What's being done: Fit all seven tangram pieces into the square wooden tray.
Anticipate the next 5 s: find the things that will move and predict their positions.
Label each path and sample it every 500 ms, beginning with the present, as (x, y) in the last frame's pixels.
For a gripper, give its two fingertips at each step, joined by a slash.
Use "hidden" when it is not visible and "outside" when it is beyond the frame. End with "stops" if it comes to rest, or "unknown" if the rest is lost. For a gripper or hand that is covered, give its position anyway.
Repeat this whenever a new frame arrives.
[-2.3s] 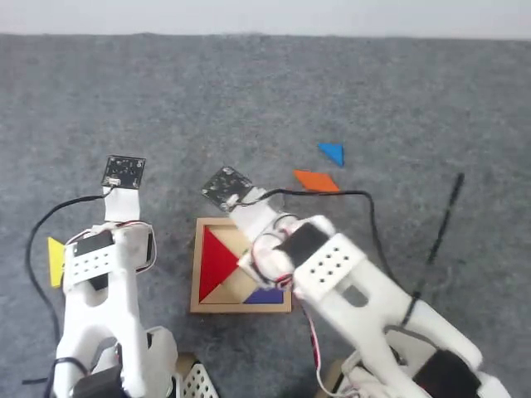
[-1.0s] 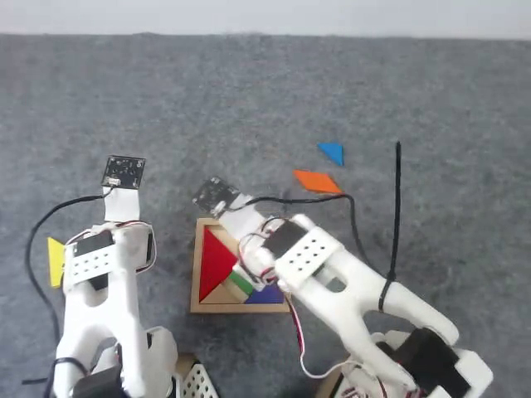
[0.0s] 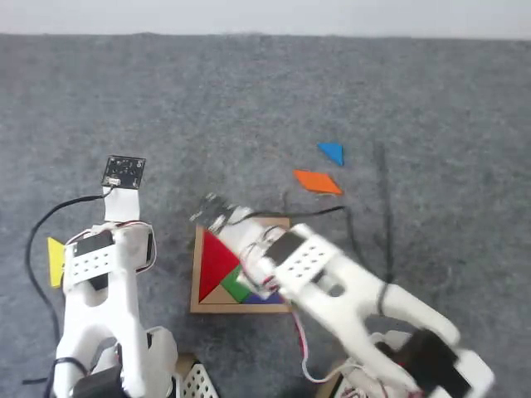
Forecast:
yellow large triangle: (70, 266) (70, 266) (70, 266) (70, 266) (70, 266) (70, 267) (70, 267) (70, 267) (66, 264) (56, 262) (50, 262)
left gripper: (126, 259)/(113, 259) (85, 266)/(67, 271) (88, 268)/(57, 284) (83, 262)/(52, 287) (76, 255)/(49, 287) (80, 256)/(51, 286) (84, 256)/(53, 286) (89, 258)/(53, 284) (88, 260)/(47, 280) (77, 259)/(37, 277) (68, 258)/(30, 276)

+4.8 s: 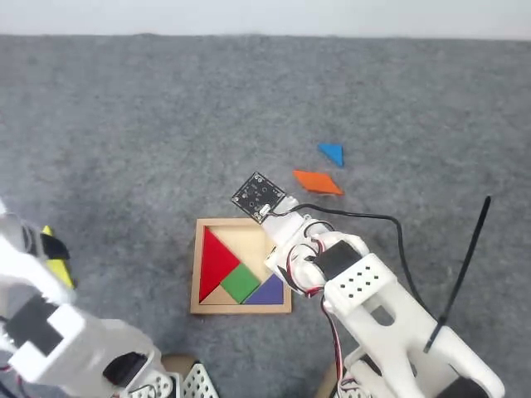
left gripper: (69, 256)/(32, 277) (67, 260)/(28, 276) (67, 261)/(27, 275) (68, 260)/(27, 275) (70, 258)/(27, 275) (69, 259)/(27, 271) (68, 261)/(27, 267) (70, 261)/(28, 261) (71, 260)/(29, 258) stops

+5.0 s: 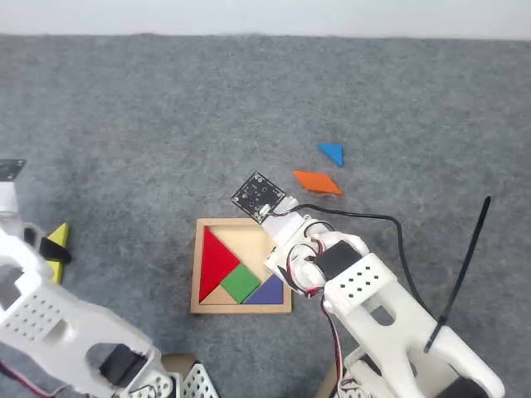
yellow large triangle: (51, 254) (66, 269) (76, 271) (101, 250) (158, 240) (216, 230) (222, 231) (229, 232) stops
left gripper: (71, 260)/(31, 257) (84, 270)/(46, 273) (95, 264)/(58, 275) (120, 242)/(83, 250) (179, 233)/(140, 242) (237, 225)/(197, 234) (243, 228)/(197, 236) (249, 231)/(197, 238) (221, 211)/(167, 218) (222, 206)/(179, 213) (232, 207)/(203, 213)

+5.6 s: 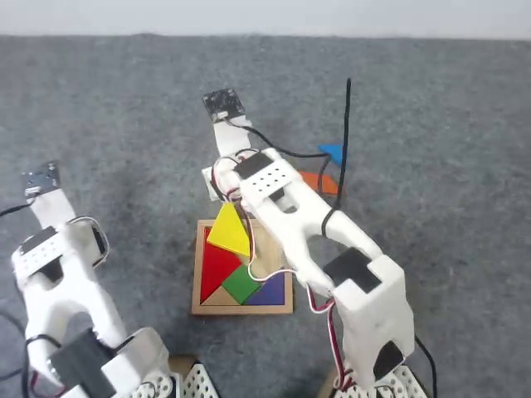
yellow large triangle: (231, 232) (231, 232) (230, 237) (231, 248) (231, 249) (231, 249) (228, 256) (226, 264) (226, 264) (225, 261) (221, 246)
green square: (241, 284) (241, 284) (243, 286) (249, 295) (250, 297) (250, 297) (251, 300) stops
square wooden tray: (243, 267) (243, 267) (244, 268) (249, 279) (250, 280) (250, 280) (248, 284) stops
left gripper: (245, 207)/(231, 212) (236, 209)/(222, 212) (229, 215)/(219, 222) (221, 229)/(216, 237) (214, 221)/(207, 230) (247, 211)/(236, 219) (237, 228)/(228, 237) (227, 245)/(220, 255) (243, 270)/(236, 281) (236, 268)/(230, 278) (242, 257)/(237, 268)

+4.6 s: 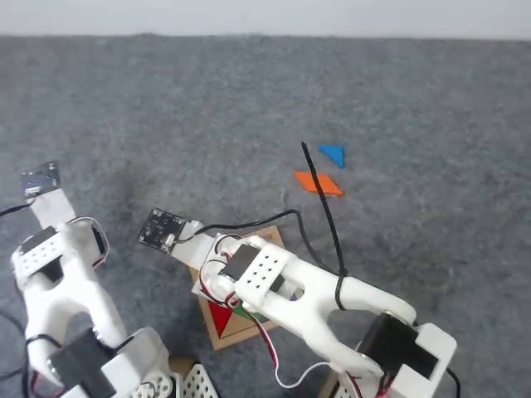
yellow large triangle: (225, 260) (219, 242) (217, 233) (217, 233) (218, 235) (219, 238) (219, 241) (218, 246) (223, 253) stops
left gripper: (235, 267)/(229, 278) (245, 254)/(240, 265) (243, 235)/(236, 246) (232, 219)/(222, 228) (228, 219)/(219, 228) (225, 219)/(215, 227) (222, 223)/(212, 231) (219, 232)/(210, 240) (224, 243)/(215, 250) (220, 247)/(211, 254) (205, 240)/(197, 249)

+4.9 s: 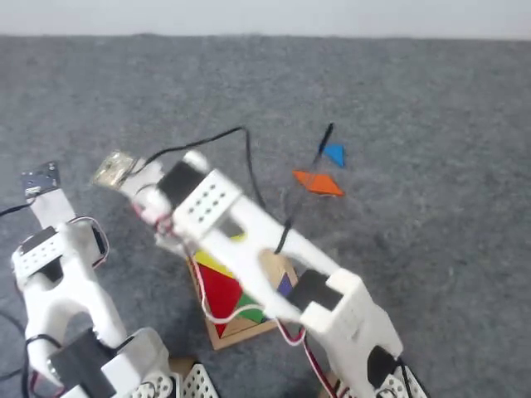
yellow large triangle: (223, 255) (223, 255) (223, 255) (224, 256) (225, 257) (226, 258) (227, 259) (229, 260) (230, 261) stops
left gripper: (197, 239)/(190, 248) (233, 243)/(224, 252) (241, 268)/(233, 278) (233, 264)/(226, 274) (225, 260)/(219, 269) (217, 255)/(212, 265) (222, 250)/(216, 259) (226, 244)/(220, 253) (234, 242)/(227, 251) (253, 255)/(246, 265) (272, 268)/(265, 278)

